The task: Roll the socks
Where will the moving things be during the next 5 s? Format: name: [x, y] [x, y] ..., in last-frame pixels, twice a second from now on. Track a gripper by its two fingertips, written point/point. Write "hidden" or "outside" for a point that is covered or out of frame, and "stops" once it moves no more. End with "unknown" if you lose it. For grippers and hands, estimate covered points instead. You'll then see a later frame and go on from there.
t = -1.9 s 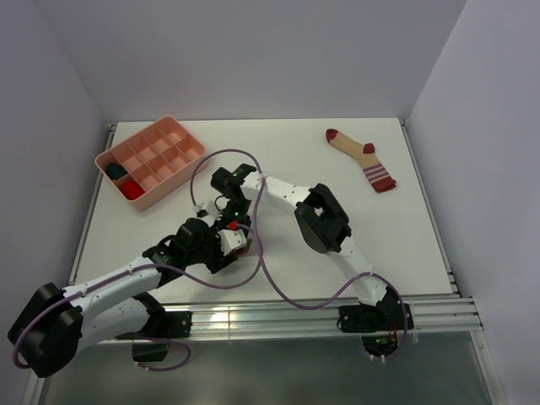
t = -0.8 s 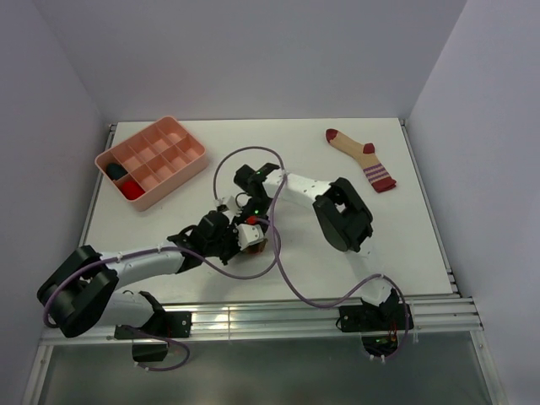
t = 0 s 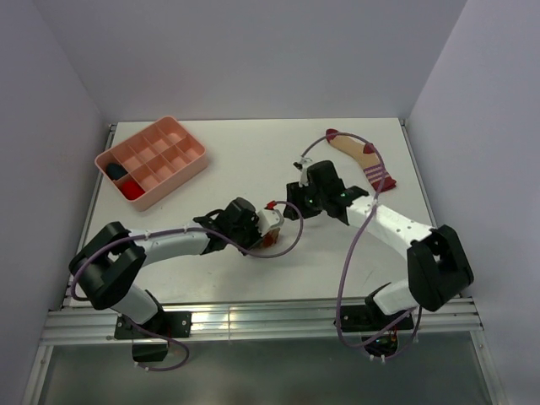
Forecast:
rolled brown argyle sock: [267, 236] [275, 230] [278, 229] [278, 229] [276, 230] [273, 235] [272, 235] [269, 234] [267, 231] hidden hidden
robot's left gripper: [258, 243]/[258, 244] [268, 237]/[268, 238] [275, 234]/[276, 235] [275, 233]/[276, 233] [274, 235]/[275, 235] [270, 239]/[271, 239] [270, 239]/[270, 238] [263, 239]/[270, 235] [247, 226]/[268, 232] [258, 228]/[278, 242] [259, 229]/[273, 238]
robot's right gripper: [285, 214]/[296, 211] [298, 217]/[312, 222] [293, 214]/[306, 220] [285, 217]/[297, 224] [281, 217]/[293, 224] [273, 223]/[286, 229] [269, 224]/[281, 230] [272, 226]/[273, 226] [267, 223]/[269, 224] stops

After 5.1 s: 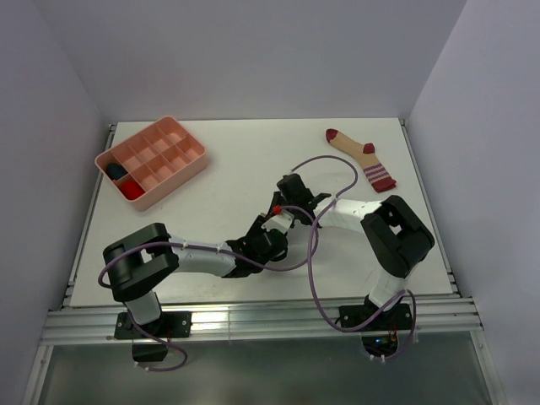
rolled brown argyle sock: hidden hidden [262, 231] [262, 230] [262, 227] hidden hidden hidden hidden [215, 165] hidden
robot's left gripper: [258, 231]/[270, 238] [262, 233]/[262, 234] [260, 231]/[260, 232] [261, 231]/[261, 232] [251, 227]/[268, 233] [248, 228]/[267, 238] [249, 228]/[263, 236] [253, 230]/[257, 232] [250, 229]/[255, 231] [226, 196]/[232, 196] [159, 153]/[165, 149]
robot's right gripper: [264, 224]/[267, 225] [261, 222]/[268, 225] [259, 219]/[272, 225] [256, 221]/[267, 228] [259, 222]/[260, 223] [258, 222]/[260, 224] [257, 222]/[260, 224] [256, 221]/[259, 223] [255, 217]/[269, 224] [302, 176]/[319, 186] [316, 180]/[335, 188]

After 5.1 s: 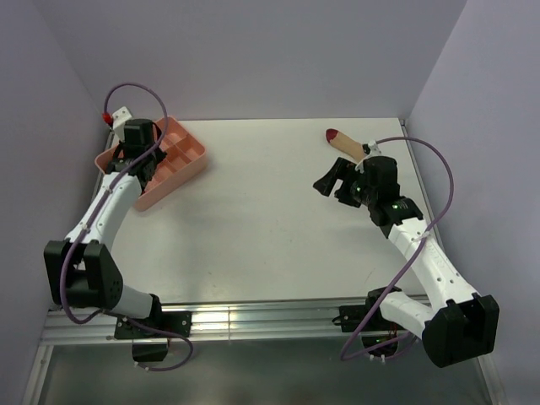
robot's left gripper: [150, 155]/[155, 151] [132, 162]/[136, 158] [128, 154]/[132, 150] [129, 165]/[133, 161] [124, 159]/[129, 155] [130, 166]/[137, 159] [123, 163]/[135, 153] [122, 150]/[127, 146] [138, 165]/[139, 164] [128, 147]/[132, 143] [71, 138]/[91, 127]
robot's right gripper: [316, 184]/[335, 191] [312, 193]/[330, 200] [310, 196]/[328, 203] [308, 199]/[326, 206] [307, 200]/[324, 207] [305, 202]/[322, 207] [304, 203]/[321, 208] [305, 203]/[321, 208] [305, 205]/[321, 210] [309, 198]/[327, 203] [329, 177]/[350, 183]

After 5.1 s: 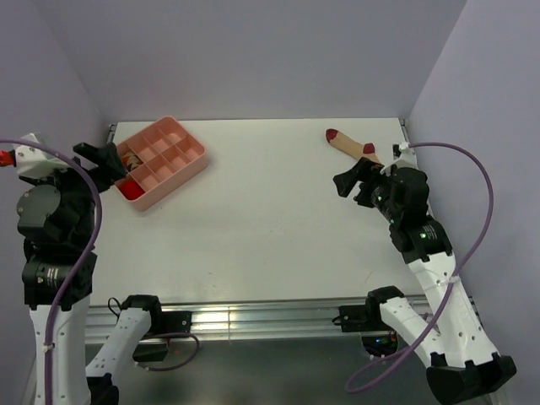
tan sock with red striped cuff: [363, 159] [363, 159] [363, 159] [359, 160] [343, 167] [333, 171] [324, 178] [271, 198] stops
robot's left gripper: [78, 156]/[110, 142] [113, 192]/[145, 181] [136, 190]/[165, 180] [137, 193]/[166, 182] [137, 193]/[166, 182] [138, 194]/[166, 183] [139, 194]/[167, 184] [139, 194]/[167, 184] [155, 194]/[182, 190] [189, 189]/[214, 192] [253, 212]/[268, 233]
robot's right gripper: [337, 176]/[360, 184] [357, 168]/[380, 183] [367, 156]/[383, 170] [363, 176]/[373, 184] [319, 187]/[330, 192] [323, 164]/[331, 166] [320, 184]/[326, 185] [269, 208]/[275, 206] [264, 193]/[271, 191] [276, 198]/[289, 196] [309, 195]/[331, 196]

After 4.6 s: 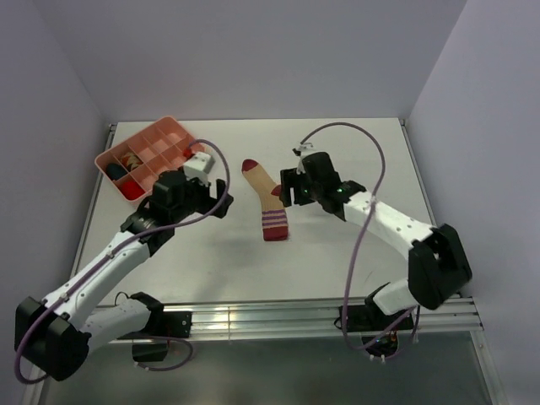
robot's left gripper: [209, 189]/[233, 198] [265, 222]/[275, 242] [266, 230]/[272, 247] [271, 226]/[275, 240] [276, 237]/[276, 237] [274, 232]/[274, 232] [267, 233]/[267, 233] [261, 236]/[261, 236] stops
robot's right gripper: [281, 196]/[300, 192] [319, 196]/[341, 199] [319, 201]/[341, 203] [318, 204]/[339, 205] [317, 205]/[337, 205] [314, 208]/[333, 208] [287, 229]/[301, 221] [264, 237]/[275, 225] [261, 238]/[268, 230] [262, 238]/[268, 232] [264, 234]/[264, 234]

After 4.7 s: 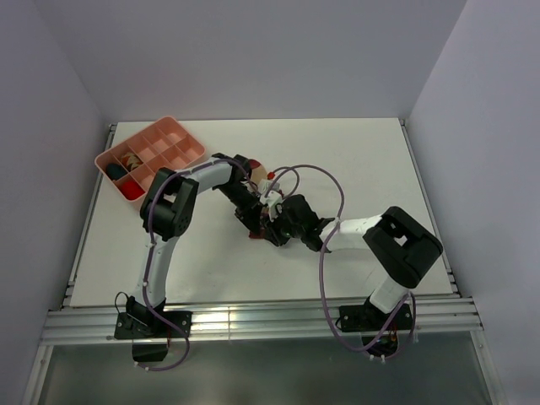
tan sock with red striped cuff: [264, 198] [262, 197] [261, 195] [264, 197] [266, 196] [266, 196] [266, 195] [266, 193] [268, 191] stops
robot's left gripper: [259, 234]/[259, 234] [254, 229]/[258, 233] [231, 199]/[241, 210] [246, 205]/[255, 219] [255, 217]/[262, 232] [258, 223]/[262, 239] [259, 220]/[263, 236] [262, 216]/[264, 231] [264, 217]/[265, 229] [266, 227]/[266, 228] [260, 223]/[262, 235]
robot's right gripper: [264, 237]/[267, 232] [261, 233]/[261, 233] [260, 226]/[260, 226] [266, 231]/[266, 231] [269, 229]/[269, 229] [271, 230]/[271, 230] stops

